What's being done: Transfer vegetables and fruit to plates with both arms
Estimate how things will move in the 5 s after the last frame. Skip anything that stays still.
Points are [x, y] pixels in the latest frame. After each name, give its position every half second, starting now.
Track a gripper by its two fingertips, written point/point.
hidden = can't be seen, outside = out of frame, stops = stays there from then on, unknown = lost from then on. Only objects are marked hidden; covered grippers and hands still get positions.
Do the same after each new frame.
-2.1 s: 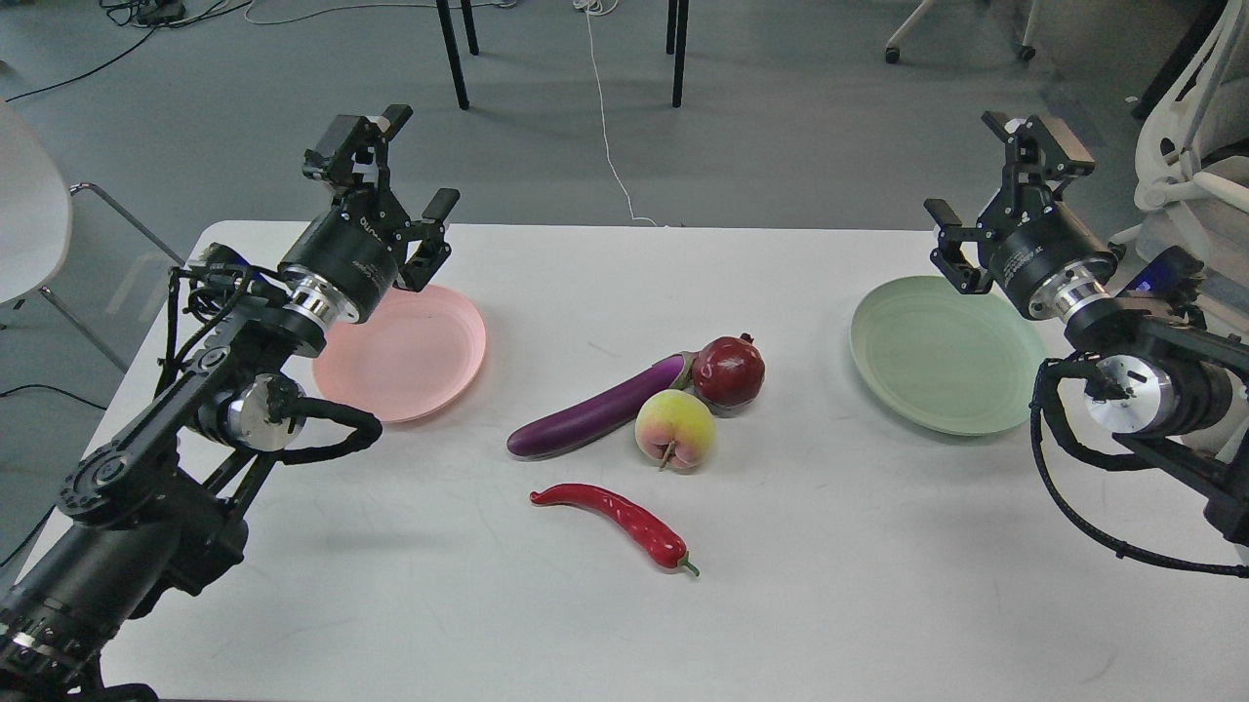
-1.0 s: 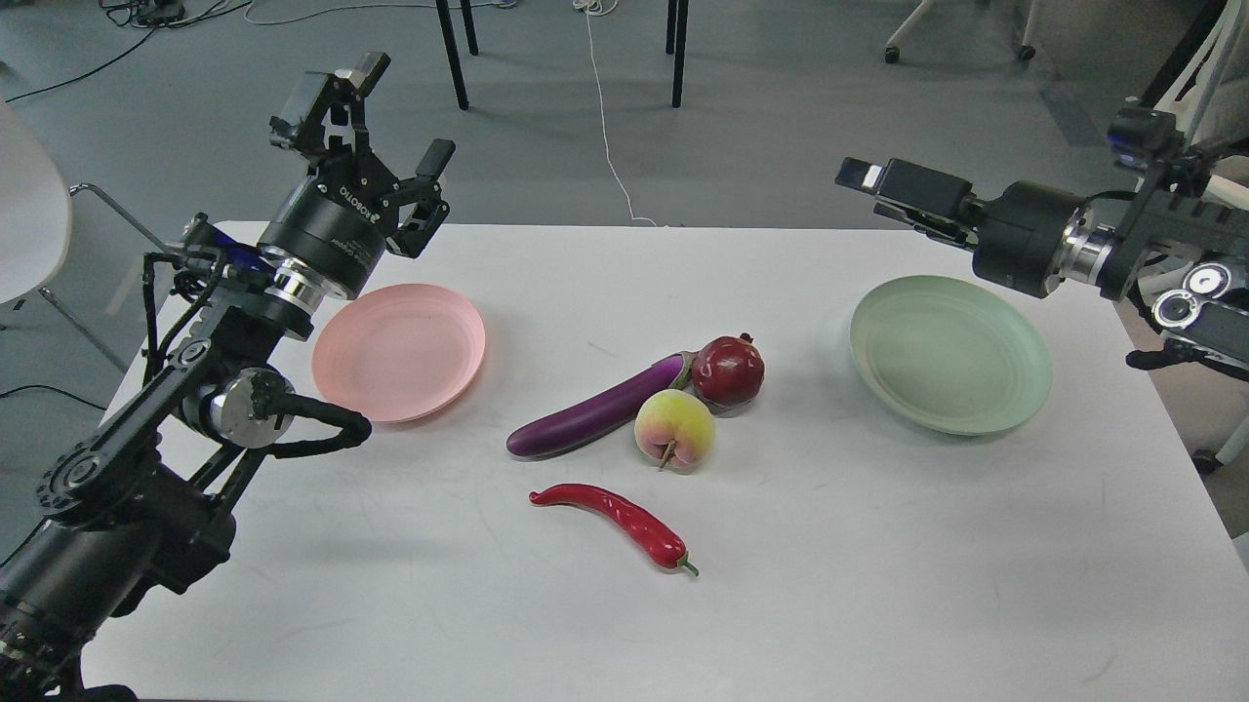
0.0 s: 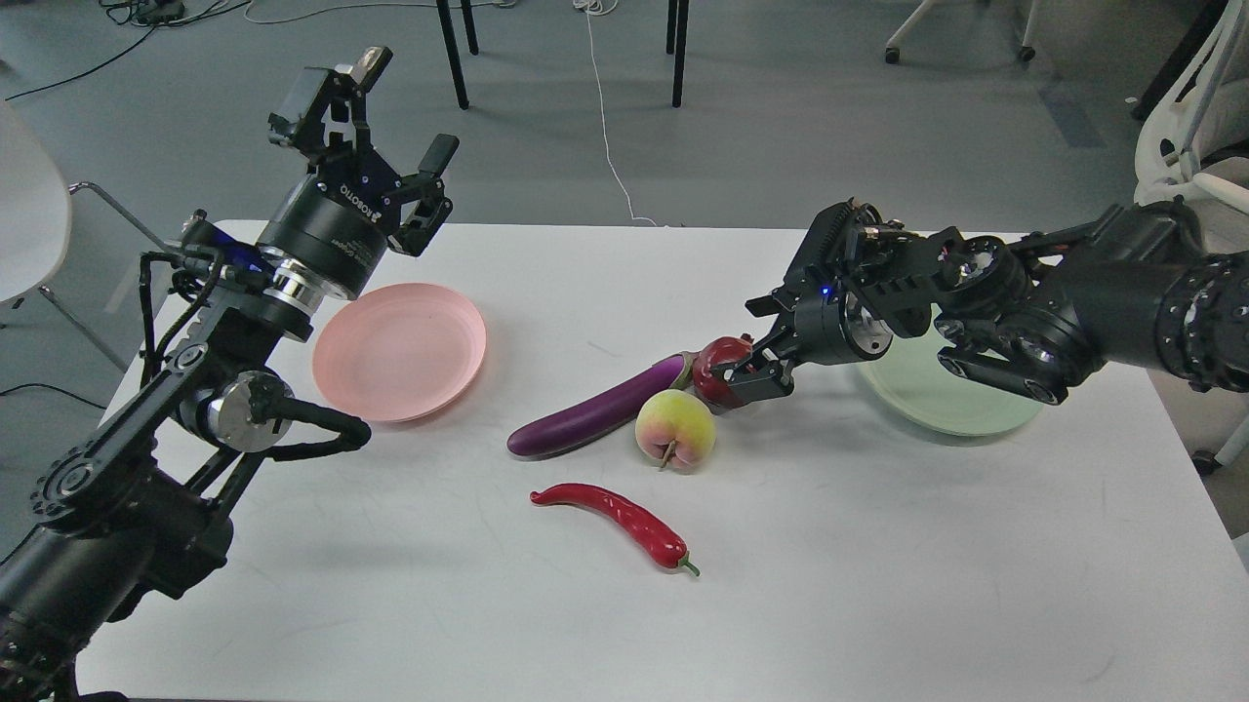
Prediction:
dark red pomegranate: [728, 371] [728, 371] [731, 370] [766, 346] [891, 248] [1014, 324] [1001, 339] [999, 345] [999, 348] hidden hidden
robot's left gripper: [389, 53]/[457, 135] [373, 42]/[442, 126] [371, 42]/[441, 125] [371, 39]/[441, 122] [369, 29]/[441, 114] [368, 28]/[442, 113] [366, 28]/[439, 112] [363, 27]/[436, 112] [359, 25]/[432, 111] [350, 19]/[424, 105] [345, 19]/[420, 105]
robot's right gripper: [717, 376]/[751, 318] [710, 387]/[740, 334] [720, 383]/[738, 353] [741, 356]/[753, 336] [906, 228]/[927, 209] [1000, 334]/[1031, 310] [979, 356]/[1035, 312] [942, 295]/[999, 249] [695, 312]/[733, 247] [632, 435]/[660, 369] [656, 445]/[676, 396]

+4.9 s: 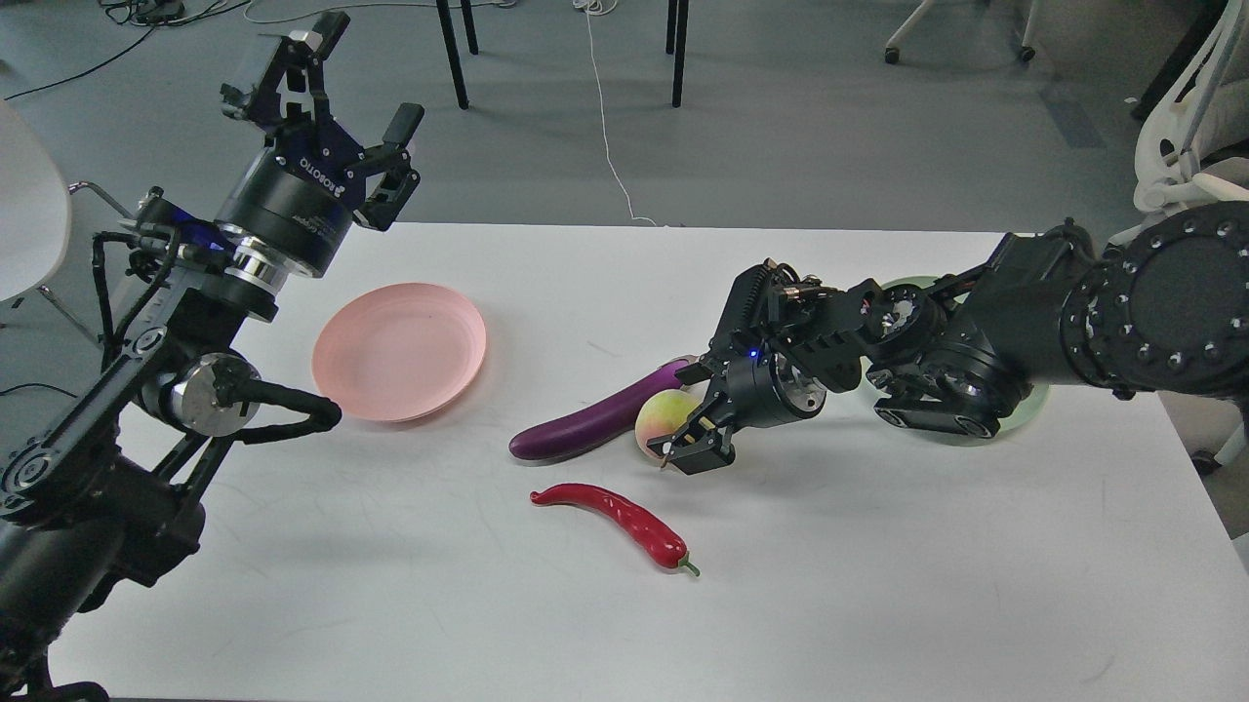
yellow-pink peach: [673, 427] [679, 431] [751, 276] [891, 320] [919, 341] [919, 359] stops
robot's left gripper: [347, 20]/[422, 105] [341, 17]/[417, 103] [334, 11]/[410, 99] [332, 11]/[408, 99] [329, 11]/[404, 99] [324, 8]/[400, 97] [360, 12]/[424, 100] [627, 324]/[578, 286] [665, 408]/[623, 350] [651, 426]/[609, 377] [622, 424]/[613, 413]
robot's right gripper: [655, 447]/[679, 388] [669, 437]/[679, 412] [759, 275]/[773, 248] [882, 328]/[904, 300] [906, 357]/[950, 303] [915, 221]/[977, 182] [1035, 65]/[1016, 148] [1035, 178]/[982, 258] [1056, 207]/[1002, 285] [1073, 208]/[1017, 286] [1074, 209]/[1019, 287]

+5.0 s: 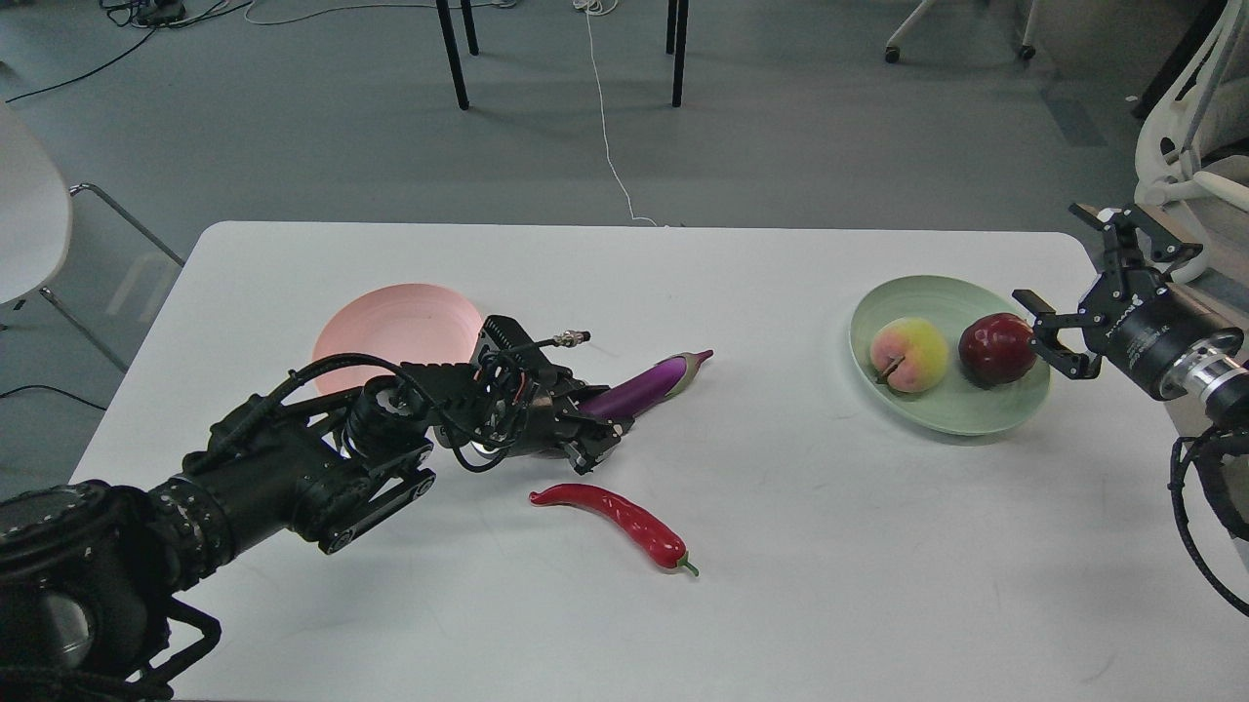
purple eggplant: [609, 408] [599, 304] [340, 304] [345, 339] [358, 342] [359, 358] stops
red chili pepper: [621, 521] [621, 521] [621, 521] [621, 521] [621, 521] [621, 521] [621, 521] [621, 521] [621, 521] [621, 521] [620, 485]
robot's left gripper: [621, 424]/[613, 414] [605, 324]/[600, 318] [344, 321]/[337, 314] [360, 359]/[347, 347] [379, 369]/[339, 336] [405, 321]/[353, 272] [662, 402]/[634, 320] [680, 551]/[667, 461] [656, 551]/[639, 472] [650, 556]/[631, 483] [638, 534]/[636, 528]
robot's right gripper: [1074, 209]/[1019, 287] [1084, 212]/[1029, 290] [1075, 216]/[1021, 294] [1073, 220]/[1019, 297] [1075, 224]/[1021, 301] [1076, 224]/[1022, 301] [1087, 152]/[1024, 234] outside/[962, 57] outside/[941, 71] outside/[945, 84] outside/[952, 96]

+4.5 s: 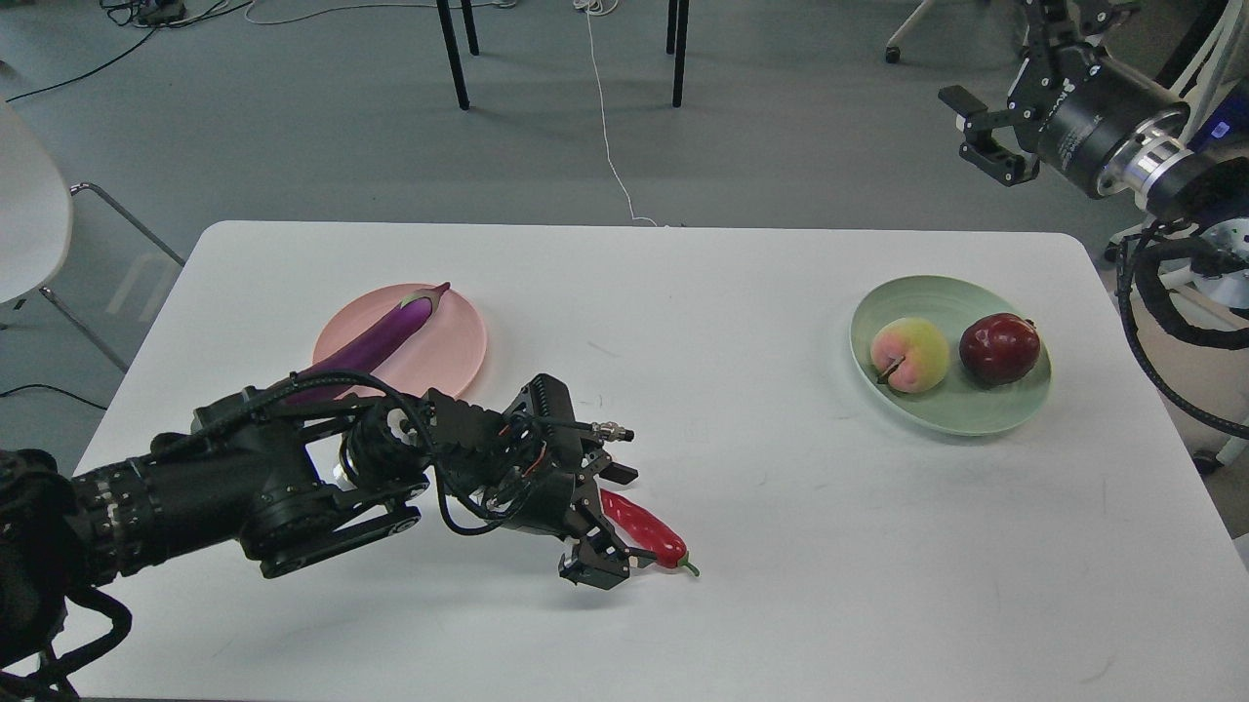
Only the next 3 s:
red chili pepper: [621, 521] [620, 481] [607, 437] [430, 321] [443, 337] [418, 359] [418, 359]
robot's left gripper: [648, 560]/[629, 488] [638, 533]/[637, 527] [605, 431]/[602, 424] [435, 331]/[430, 325] [461, 358]/[436, 331] [438, 361]/[402, 326] [542, 207]/[490, 190]
robot's right gripper: outside/[946, 85] outside/[952, 96] [1012, 7]/[964, 109] [1026, 125]/[978, 211] [1043, 127]/[992, 213] [1045, 125]/[993, 212] [1048, 84]/[988, 174]

